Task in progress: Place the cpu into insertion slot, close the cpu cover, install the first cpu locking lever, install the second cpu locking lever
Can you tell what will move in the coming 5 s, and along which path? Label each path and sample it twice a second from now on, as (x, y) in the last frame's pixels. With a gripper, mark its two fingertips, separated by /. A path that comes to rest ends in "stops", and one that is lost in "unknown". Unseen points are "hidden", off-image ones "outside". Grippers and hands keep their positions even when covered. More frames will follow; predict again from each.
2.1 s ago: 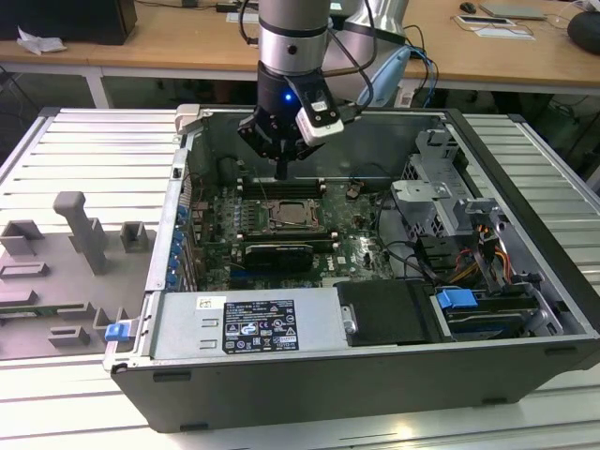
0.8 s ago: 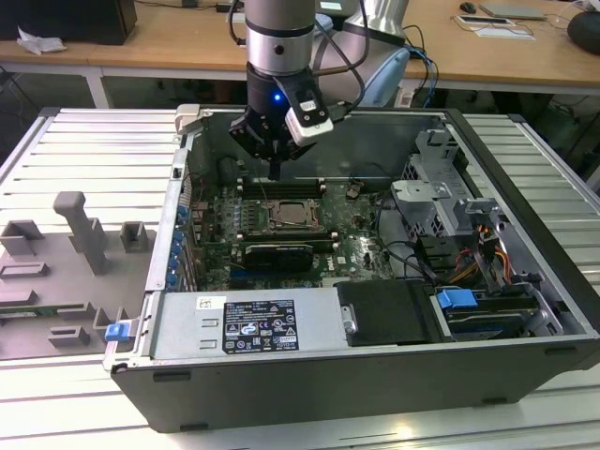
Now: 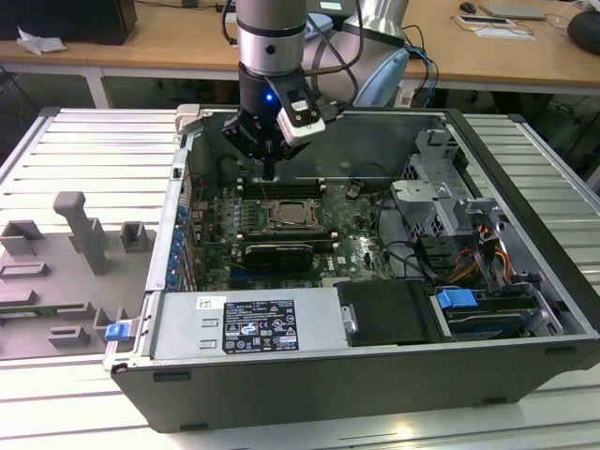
gripper: (269, 180)/(269, 180) (265, 180)/(265, 180) (257, 182)/(257, 182) (255, 184)/(254, 184) (248, 182)/(248, 182) (248, 180)/(247, 180) (249, 179)/(248, 179) (249, 179)/(249, 179) (252, 179)/(251, 179) stops

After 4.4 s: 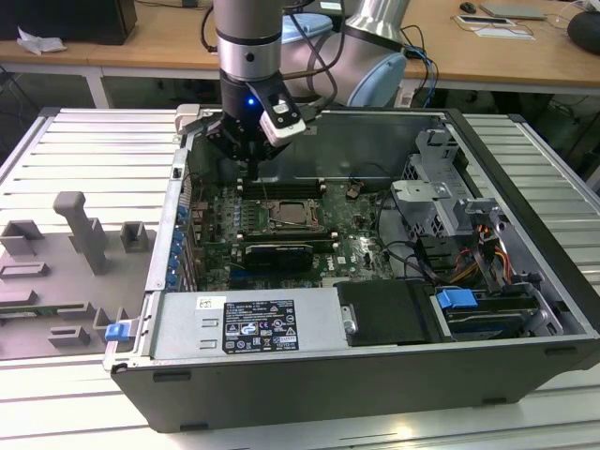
gripper: (253, 179)/(253, 179) (254, 179)/(254, 179) (255, 179)/(255, 179) (256, 179)/(256, 179) (257, 179)/(257, 179) (258, 179)/(258, 179) (259, 179)/(259, 179) (262, 180)/(262, 180) stops

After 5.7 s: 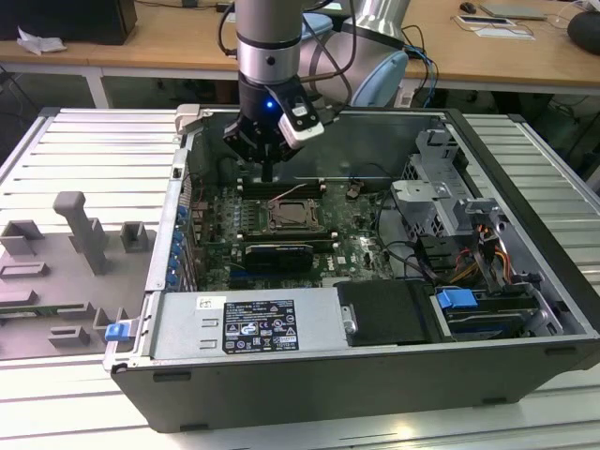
gripper: (267, 181)/(267, 181) (268, 181)/(267, 181) (268, 181)/(267, 181) (268, 180)/(268, 180) (279, 182)/(279, 183) (282, 185)/(281, 185) (285, 186)/(285, 186) (289, 187)/(289, 187) (293, 186)/(293, 186) stops

